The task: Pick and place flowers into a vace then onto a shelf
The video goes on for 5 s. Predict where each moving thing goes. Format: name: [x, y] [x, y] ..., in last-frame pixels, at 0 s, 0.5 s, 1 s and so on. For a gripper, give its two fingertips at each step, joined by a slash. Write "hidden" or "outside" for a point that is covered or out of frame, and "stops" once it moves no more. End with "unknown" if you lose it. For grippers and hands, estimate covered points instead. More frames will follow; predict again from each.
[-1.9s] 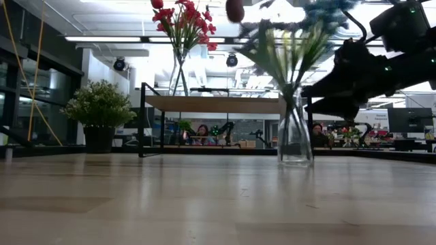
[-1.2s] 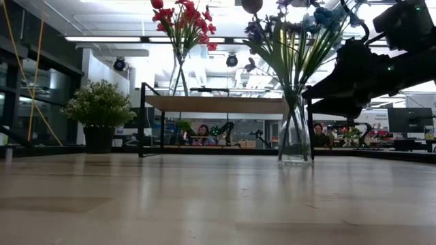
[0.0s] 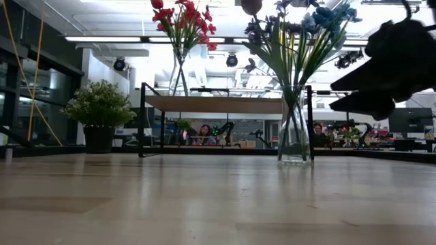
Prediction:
robot's right gripper: [331, 88]/[327, 107] [363, 94]/[358, 114] [367, 105]/[362, 127] [337, 119]/[340, 136] [313, 101]/[320, 122] [323, 106]/[318, 125] [336, 104]/[325, 132] [330, 109]/[324, 135] [316, 114]/[320, 130] [298, 109]/[307, 123] [287, 104]/[296, 117]

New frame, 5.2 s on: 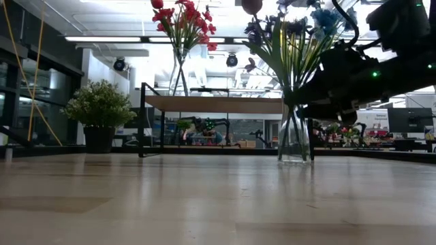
clear glass vase: [294, 125] [294, 125] [294, 125] [292, 122] [286, 100] [283, 45] [285, 7] [279, 16] [264, 52] [261, 65] [275, 67]
blue and purple flower bouquet: [298, 66] [295, 66] [294, 65] [294, 63] [291, 45] [287, 20] hidden hidden [268, 15] [263, 30] [280, 32]
robot's right gripper: [284, 103]/[293, 115] [274, 98]/[285, 109] [271, 106]/[284, 115] [273, 106]/[283, 113] [272, 93]/[278, 100] [269, 24]/[275, 34] outside [272, 1]/[279, 8] [252, 37]/[258, 42] [248, 57]/[256, 61] [262, 60]/[269, 64]

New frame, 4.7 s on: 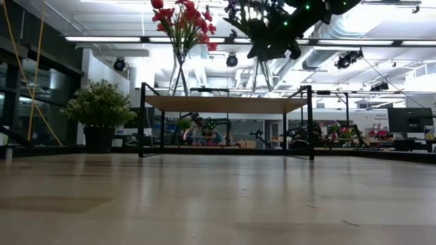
clear glass vase: [262, 67] [283, 67] [277, 70] [274, 74] [273, 76] stops
blue and purple flower bouquet: [263, 33] [292, 32] [283, 35] [279, 39] [277, 41] [275, 40] stops
robot's right gripper: [248, 57]/[256, 60] [272, 54]/[279, 59] [263, 57]/[270, 61] [262, 60]/[269, 64] [260, 65]/[267, 69] [256, 64]/[267, 70] [254, 63]/[263, 69] [254, 65]/[263, 71] [263, 60]/[272, 67] [276, 49]/[284, 57] [298, 31]/[302, 42]

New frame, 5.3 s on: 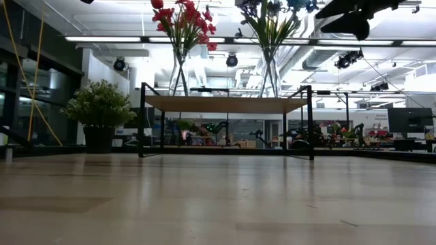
robot's left gripper: outside outside outside outside outside [104, 5]/outside [86, 16]/[86, 10] [86, 34]/[86, 33] [91, 47]/[91, 44] [94, 58]/[94, 54] [97, 68]/[97, 65]
robot's right gripper: [314, 18]/[317, 31] [328, 10]/[328, 12] [332, 6]/[332, 6] [331, 2]/[331, 3] outside outside [371, 1]/[371, 2] [372, 13]/[372, 14] [363, 12]/[363, 13] [364, 2]/[364, 2] [341, 34]/[341, 34]

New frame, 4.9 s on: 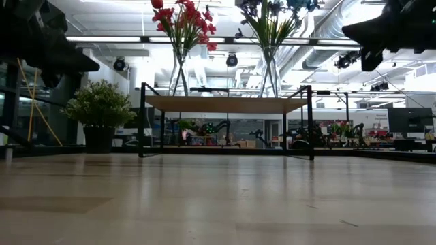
robot's left gripper: [97, 64]/[97, 62] [96, 79]/[96, 77] [100, 77]/[100, 75] [113, 80]/[113, 77] [115, 79]/[116, 77] [111, 75]/[112, 73] stops
robot's right gripper: [344, 28]/[344, 29] [336, 45]/[336, 45] [335, 46]/[335, 46] [336, 43]/[335, 43] [335, 42]/[335, 43] [338, 31]/[338, 31] [334, 48]/[334, 48] [332, 57]/[332, 58] [332, 74]/[332, 75] stops

